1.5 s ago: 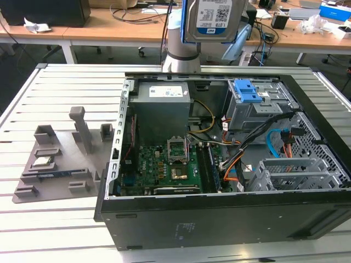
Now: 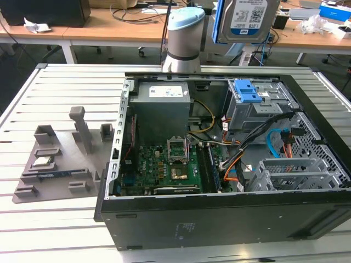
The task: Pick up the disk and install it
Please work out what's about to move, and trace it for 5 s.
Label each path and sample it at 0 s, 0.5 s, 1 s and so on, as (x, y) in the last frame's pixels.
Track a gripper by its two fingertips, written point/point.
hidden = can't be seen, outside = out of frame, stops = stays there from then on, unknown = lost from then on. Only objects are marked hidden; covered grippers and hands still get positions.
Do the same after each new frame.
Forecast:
hard disk in blue caddy: (248, 3) (253, 4) (257, 4) (261, 4) (263, 5) (265, 7) (267, 9) (269, 12) (272, 14) (275, 16) (278, 18)
gripper: outside outside outside outside outside outside outside outside outside/(271, 1) outside/(275, 5) (269, 1)/(277, 7)

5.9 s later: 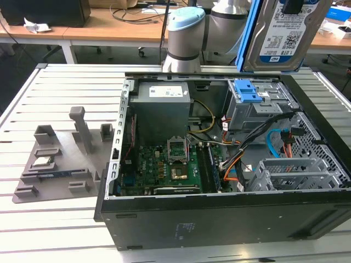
hard disk in blue caddy: (284, 24) (287, 27) (291, 30) (294, 34) (297, 37) (301, 40) (305, 45) (310, 50) (316, 56) (321, 62) (325, 67)
gripper: (275, 6)/(283, 13) (278, 9)/(287, 17) (282, 13)/(292, 20) (285, 15)/(295, 23) (289, 19)/(299, 27) (292, 22)/(303, 30) (296, 26)/(308, 35) (301, 30)/(313, 40) (308, 37)/(321, 48) (313, 42)/(327, 54) (317, 46)/(332, 58)

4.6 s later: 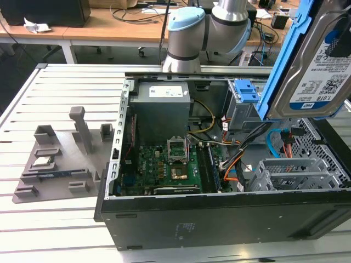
hard disk in blue caddy: (322, 64) (325, 68) (328, 71) (331, 75) (331, 77) (330, 79) (328, 80) (327, 82) (327, 86) (324, 91) (321, 97)
gripper: (314, 43)/(329, 55) (318, 46)/(333, 59) (321, 50)/(337, 63) (324, 53)/(340, 67) (325, 55)/(342, 69) (325, 55)/(341, 69) (325, 56)/(340, 70) (320, 65)/(334, 79) (321, 69)/(333, 83) (318, 76)/(330, 90) (315, 84)/(326, 97)

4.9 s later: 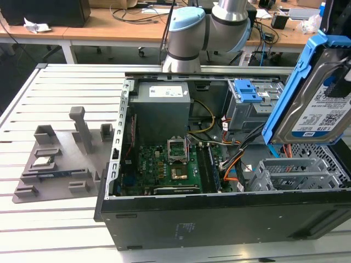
hard disk in blue caddy: (321, 96) (321, 100) (321, 103) (321, 107) (319, 111) (316, 116) (313, 121) (310, 126) (308, 129) (307, 131) (309, 128)
gripper: (315, 83)/(327, 96) (314, 89)/(325, 102) (318, 92)/(329, 105) (318, 95)/(329, 108) (315, 102)/(325, 115) (312, 106)/(322, 119) (309, 112)/(318, 125) (306, 117)/(315, 130) (304, 121)/(312, 134) (303, 123)/(311, 136) (309, 115)/(318, 128)

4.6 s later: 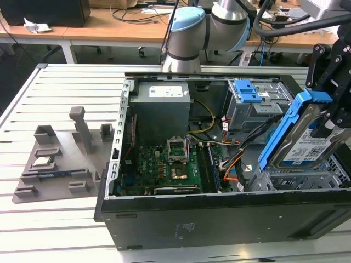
hard disk in blue caddy: (307, 131) (310, 128) (312, 124) (314, 122) (316, 121) (321, 123) (327, 125) (322, 129) (316, 133) (310, 137) (307, 141)
gripper: (303, 123)/(311, 136) (309, 114)/(319, 127) (311, 112)/(320, 125) (311, 112)/(320, 125) (311, 112)/(320, 125) (319, 112)/(328, 125) (324, 116)/(334, 129) (316, 118)/(325, 131) (309, 125)/(317, 138) (306, 129)/(314, 142) (303, 133)/(311, 146)

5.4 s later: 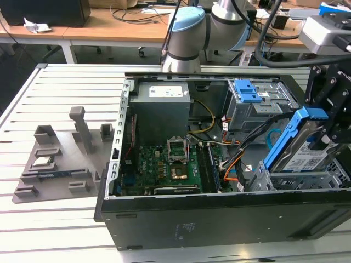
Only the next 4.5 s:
hard disk in blue caddy: (305, 144) (302, 148) (299, 151) (296, 157) (292, 164) (288, 171) (284, 177) (282, 181) stops
gripper: (301, 136)/(309, 148) (298, 140)/(306, 152) (296, 142)/(303, 155) (294, 145)/(301, 157) (294, 145)/(301, 158) (294, 143)/(303, 159) (295, 145)/(301, 157) (298, 151)/(298, 151) stops

